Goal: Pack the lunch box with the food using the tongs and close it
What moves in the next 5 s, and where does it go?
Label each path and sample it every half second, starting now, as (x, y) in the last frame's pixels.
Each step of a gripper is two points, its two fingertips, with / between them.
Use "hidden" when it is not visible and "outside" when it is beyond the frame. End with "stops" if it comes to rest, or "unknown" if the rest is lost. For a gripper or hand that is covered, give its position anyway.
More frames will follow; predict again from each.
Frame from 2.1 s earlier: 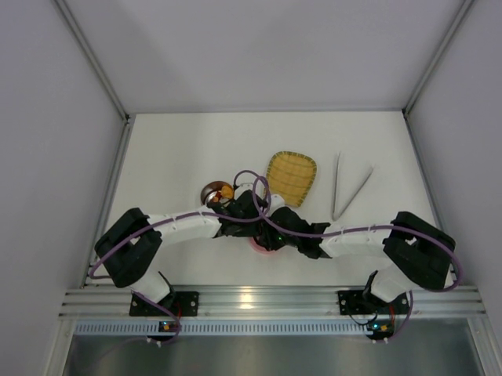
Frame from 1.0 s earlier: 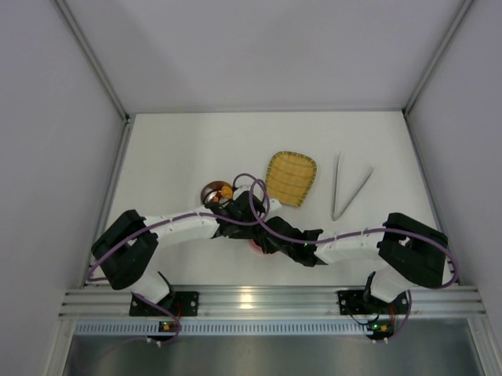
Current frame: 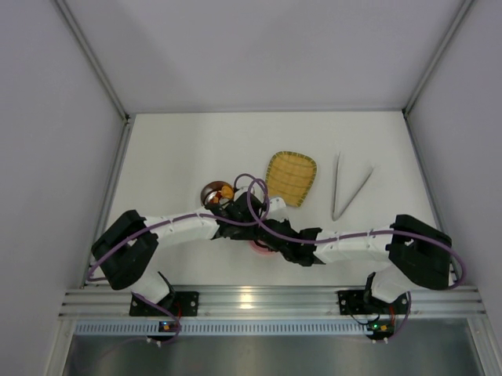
robot's left gripper: (245, 236)/(257, 237) (242, 238)/(256, 238) (236, 231)/(254, 231) (219, 227)/(239, 224) (205, 230)/(224, 225) (199, 229)/(219, 223) (197, 226)/(217, 219) stops
robot's right gripper: (268, 235)/(275, 232) (263, 234)/(271, 232) (260, 231)/(268, 228) (259, 230)/(266, 227) (257, 230)/(264, 228) (259, 233)/(266, 231) (259, 234)/(265, 232) (262, 234)/(267, 233) (262, 234)/(266, 232) (266, 233)/(266, 233) (265, 230)/(266, 230)

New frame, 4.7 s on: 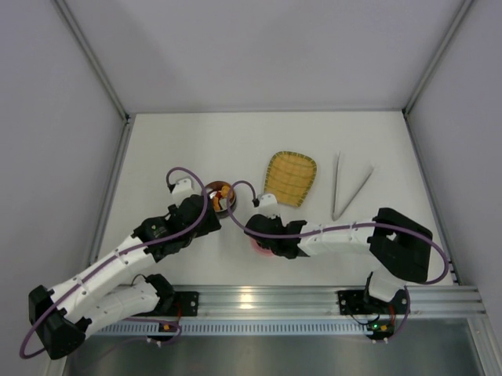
pink round lid: (267, 238) (267, 238) (267, 238) (268, 238) (268, 237) (268, 237) (269, 237) (270, 239) (266, 238) (262, 230) (255, 218)
robot's left gripper: (197, 224)/(217, 218) (196, 224)/(217, 218) (211, 229)/(230, 226) (230, 236)/(249, 234) (238, 235)/(256, 233) (244, 233)/(261, 232) (252, 233)/(259, 232) (251, 236)/(257, 235) (247, 234)/(253, 234) (241, 225)/(248, 225) (234, 215)/(241, 215)
robot's right gripper: (266, 233)/(267, 232) (264, 230)/(268, 229) (280, 230)/(289, 228) (291, 238)/(304, 237) (284, 233)/(296, 232) (279, 236)/(291, 235) (282, 234)/(289, 234) (283, 230)/(286, 230) (280, 223)/(281, 223) (281, 209)/(282, 209) (281, 202)/(283, 202)

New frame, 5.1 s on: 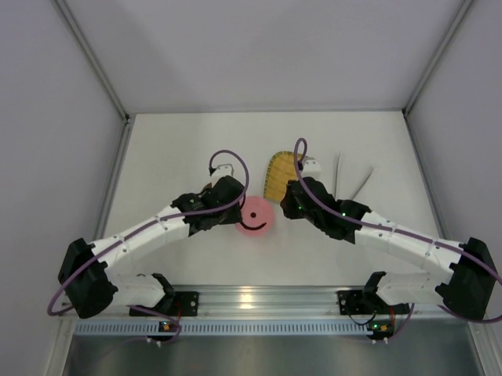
pink round lid: (254, 216) (230, 200) (219, 195) stops
robot's left gripper: (232, 214)/(239, 213) (207, 200)/(214, 198) (198, 198)/(205, 196) (197, 198)/(204, 195) (197, 196)/(204, 194) (198, 197)/(205, 194) (195, 198)/(207, 194) stops
robot's right gripper: (282, 202)/(284, 202) (282, 202)/(284, 202) (280, 204)/(283, 204) (280, 205)/(282, 204) (280, 205)/(282, 205) (280, 205)/(282, 205) (279, 206)/(282, 206) (277, 209)/(280, 209) (251, 199)/(253, 198) (219, 196)/(221, 196) (217, 203)/(219, 203)

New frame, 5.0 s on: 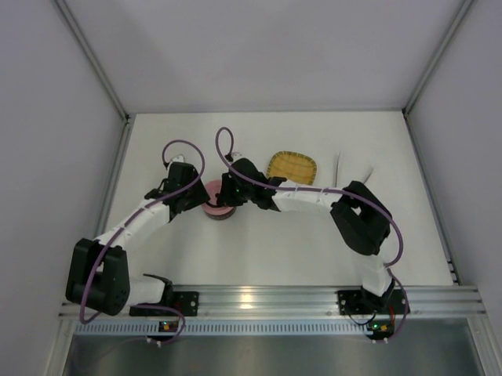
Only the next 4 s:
robot's left gripper: (196, 202)/(208, 197) (197, 202)/(208, 197) (198, 202)/(210, 197) (198, 203)/(211, 197) (190, 201)/(209, 194) (190, 205)/(207, 199) (190, 210)/(209, 202) (189, 159)/(215, 150) (194, 126)/(221, 119)
robot's right gripper: (217, 203)/(219, 203) (216, 203)/(217, 203) (218, 206)/(219, 206) (220, 205)/(221, 205) (228, 204)/(229, 204) (233, 203)/(236, 203) (235, 192)/(251, 189) (284, 147)/(313, 147) (313, 107)/(345, 111)

